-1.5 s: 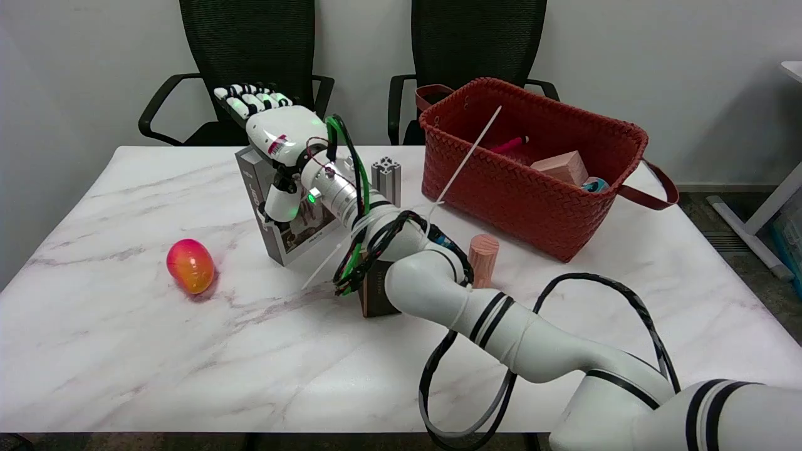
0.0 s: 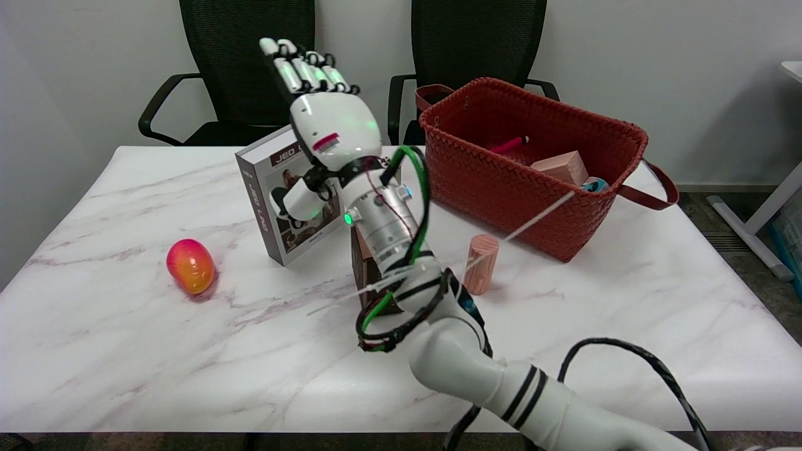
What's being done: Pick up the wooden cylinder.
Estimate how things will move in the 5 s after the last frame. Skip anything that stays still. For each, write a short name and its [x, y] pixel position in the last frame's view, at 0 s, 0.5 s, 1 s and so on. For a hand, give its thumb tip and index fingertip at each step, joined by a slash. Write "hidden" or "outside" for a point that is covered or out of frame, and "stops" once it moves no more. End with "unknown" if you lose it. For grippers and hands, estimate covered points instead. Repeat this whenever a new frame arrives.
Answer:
robot hand: [277, 193]/[266, 44] [308, 191]/[362, 24] [373, 180]/[481, 23] [424, 184]/[562, 55] [439, 200]/[564, 91] [453, 216]/[567, 127] [465, 230]/[566, 158] [466, 235]/[552, 172] [469, 238]/[550, 180] [464, 244]/[542, 189] [455, 255]/[529, 200]

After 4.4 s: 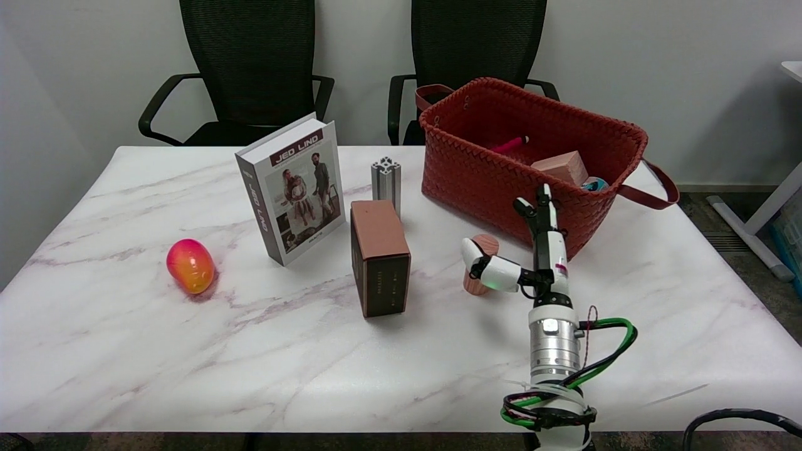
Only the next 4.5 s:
wooden cylinder: [480, 264] [480, 264] [480, 264] [480, 264] [480, 264] [480, 264] [479, 264] [480, 258] [483, 246] [486, 235]
robot hand: [466, 242]/[545, 187] [455, 254]/[530, 198] [456, 257]/[527, 206] [454, 256]/[522, 209] [449, 252]/[515, 208] [445, 250]/[507, 209] [442, 250]/[501, 210] [445, 239]/[496, 207] [450, 221]/[491, 200] [456, 204]/[486, 194]

